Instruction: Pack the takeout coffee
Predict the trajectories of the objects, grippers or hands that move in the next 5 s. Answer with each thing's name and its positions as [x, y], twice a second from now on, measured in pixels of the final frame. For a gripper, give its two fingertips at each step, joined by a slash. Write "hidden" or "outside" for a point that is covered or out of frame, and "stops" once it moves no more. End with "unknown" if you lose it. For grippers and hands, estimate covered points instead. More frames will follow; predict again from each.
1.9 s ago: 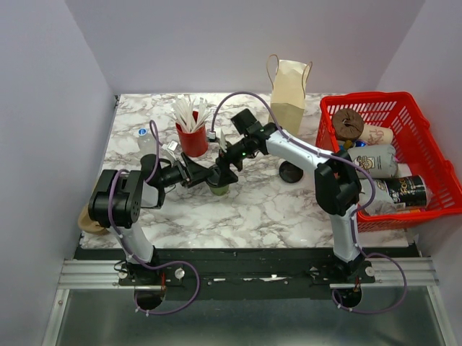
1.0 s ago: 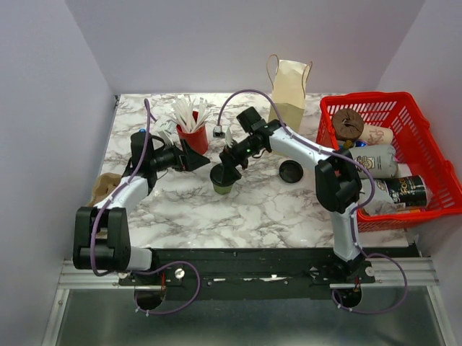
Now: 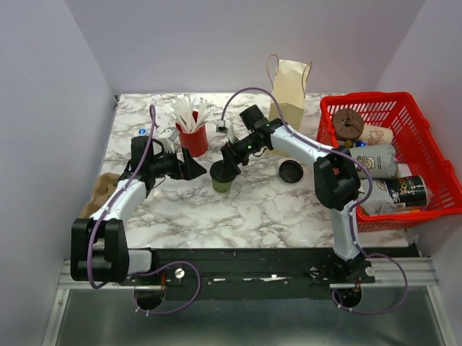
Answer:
robot's left gripper: [193, 167]/[207, 170] [204, 171]/[217, 168] [205, 172]/[218, 169] [205, 172]/[218, 169] [205, 172]/[218, 169] [206, 173]/[218, 170] [207, 172]/[219, 170] [206, 168]/[218, 168] [209, 152]/[218, 170] [222, 162]/[221, 184] [224, 161]/[224, 182]
robot's right gripper: [221, 180]/[226, 170] [220, 181]/[225, 170] [225, 180]/[231, 172] [229, 179]/[234, 173] [228, 178]/[234, 176] [231, 179]/[235, 180] [232, 180]/[236, 181] [235, 181]/[241, 177] [248, 180]/[252, 167] [269, 182]/[275, 160] [271, 186]/[277, 165]

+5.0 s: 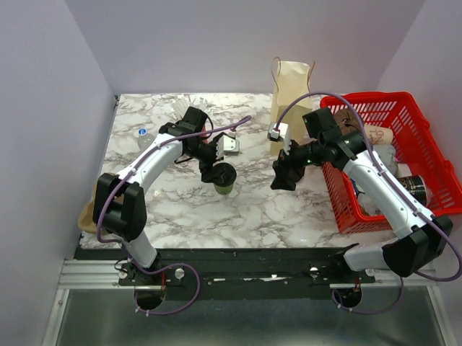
green coffee cup with black lid: [223, 178] [223, 178] [223, 178] [220, 180] [208, 182] [169, 189] [147, 186] [141, 178] stops
robot's left gripper: [224, 161]/[224, 182] [227, 162]/[226, 183] [228, 164]/[228, 185] [226, 165]/[226, 185] [212, 164]/[214, 184] [164, 173]/[175, 189] [137, 172]/[154, 182] [131, 164]/[150, 171] [126, 157]/[148, 165] [106, 158]/[132, 164] [96, 186]/[116, 187]
robot's right gripper: [271, 186]/[277, 165] [271, 186]/[277, 165] [271, 186]/[277, 165] [271, 186]/[277, 165] [271, 186]/[277, 166] [266, 180]/[272, 161] [264, 177]/[270, 158] [263, 176]/[269, 157] [263, 176]/[269, 157] [262, 173]/[268, 154] [262, 172]/[268, 154]

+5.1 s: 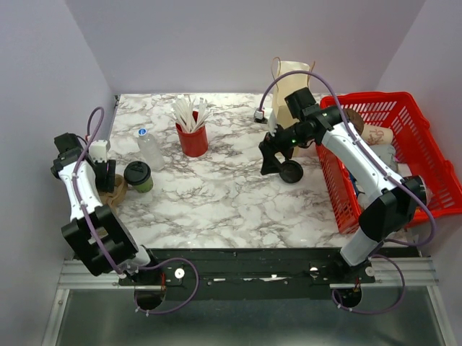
paper bag with handles: [291, 108] [291, 108] [291, 108] [291, 108] [291, 108] [291, 109] [289, 111] [286, 113] [256, 127] [240, 146] [245, 145]
brown cardboard cup carrier: [103, 203] [103, 203] [103, 203] [102, 198] [100, 184] [105, 173] [107, 165] [107, 156] [111, 146] [121, 136] [126, 131]
robot's left gripper: [94, 190]/[113, 190] [97, 198]/[112, 198] [99, 199]/[111, 199] [98, 195]/[106, 195] [95, 179]/[103, 179] [102, 166]/[110, 166] [103, 163]/[111, 163] [103, 152]/[111, 153] [108, 143]/[116, 144] [118, 132]/[126, 134] [125, 127]/[132, 129]
robot's right gripper: [262, 172]/[269, 154] [264, 176]/[270, 159] [263, 177]/[271, 160] [264, 177]/[271, 160] [263, 140]/[274, 120] [275, 100]/[294, 86] [276, 102]/[289, 92] [276, 108]/[278, 106] [266, 129]/[266, 129] [260, 161]/[260, 161] [262, 170]/[262, 159]

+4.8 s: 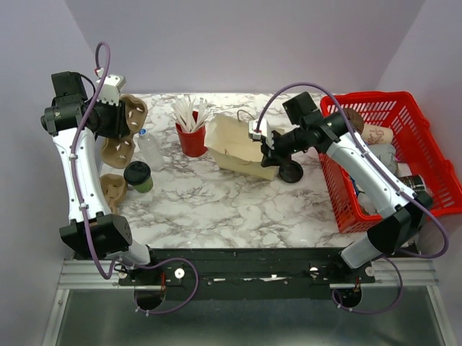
paper bag with handles: [243, 146] [246, 142] [248, 139] [249, 139] [249, 138] [249, 138] [245, 154] [240, 170] [239, 169] [238, 169] [235, 172]
brown cardboard cup carrier: [123, 132] [130, 129] [136, 126] [137, 128] [138, 129] [150, 126] [176, 119] [211, 118] [233, 135] [235, 149] [235, 161]
robot's left gripper: [122, 128]/[130, 130] [130, 125]/[137, 127] [134, 123]/[141, 125] [136, 126]/[143, 128] [136, 126]/[143, 128] [142, 123]/[149, 126] [167, 112]/[172, 117] [203, 114]/[207, 123] [229, 133]/[231, 142] [229, 145]/[230, 154] [234, 156]/[234, 165]
robot's right gripper: [262, 166]/[262, 164] [260, 153]/[262, 137] [279, 100]/[288, 88] [269, 105]/[278, 91] [266, 108]/[271, 100] [268, 108]/[268, 108] [260, 128]/[260, 128] [256, 142]/[256, 142] [257, 144]/[257, 144] [257, 144]/[257, 144] [252, 147]/[252, 147]

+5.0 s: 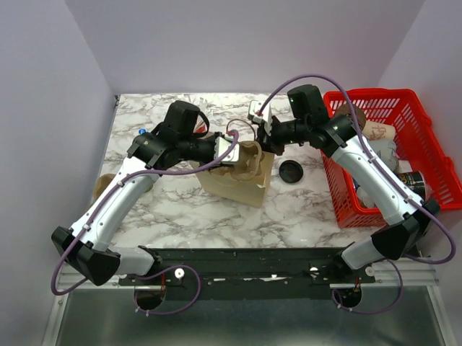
brown cardboard cup carrier: [235, 161] [232, 166] [230, 172] [230, 176] [232, 177] [232, 177] [233, 178] hidden hidden hidden hidden
robot's left gripper: [234, 156]/[234, 165] [231, 162]/[229, 170] [235, 166]/[233, 174] [235, 166]/[233, 175] [236, 168]/[235, 176] [232, 168]/[229, 176] [232, 166]/[229, 174] [234, 169]/[231, 176] [234, 168]/[231, 175] [238, 165]/[235, 172] [237, 156]/[235, 163]
robot's right gripper: [252, 147]/[252, 147] [251, 148]/[251, 148] [251, 153]/[251, 153] [251, 155]/[251, 155] [251, 155]/[251, 155] [253, 154]/[253, 154] [253, 157]/[253, 157] [252, 159]/[255, 148] [260, 125]/[269, 108] [265, 125]/[274, 110] [268, 126]/[277, 110]

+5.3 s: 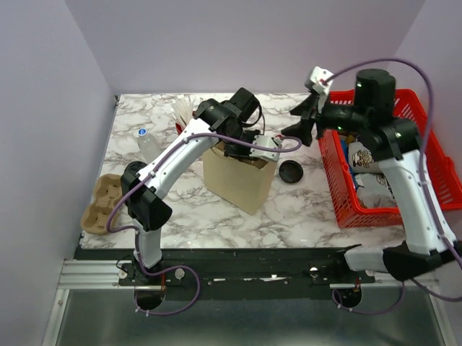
paper bag with handles: [239, 175] [238, 175] [236, 173] [231, 173] [230, 171] stops
robot's left gripper: [243, 152]/[241, 159] [243, 155]/[241, 162] [239, 157]/[237, 164] [237, 150]/[236, 157] [235, 153]/[235, 160] stops
robot's right gripper: [282, 131]/[290, 112] [288, 140]/[295, 119] [303, 89]/[322, 62] [273, 163]/[275, 144] [271, 142]/[281, 112] [263, 176]/[263, 157] [235, 177]/[237, 156] [219, 164]/[221, 156] [220, 162]/[221, 160] [222, 163]/[227, 143] [219, 162]/[219, 162]

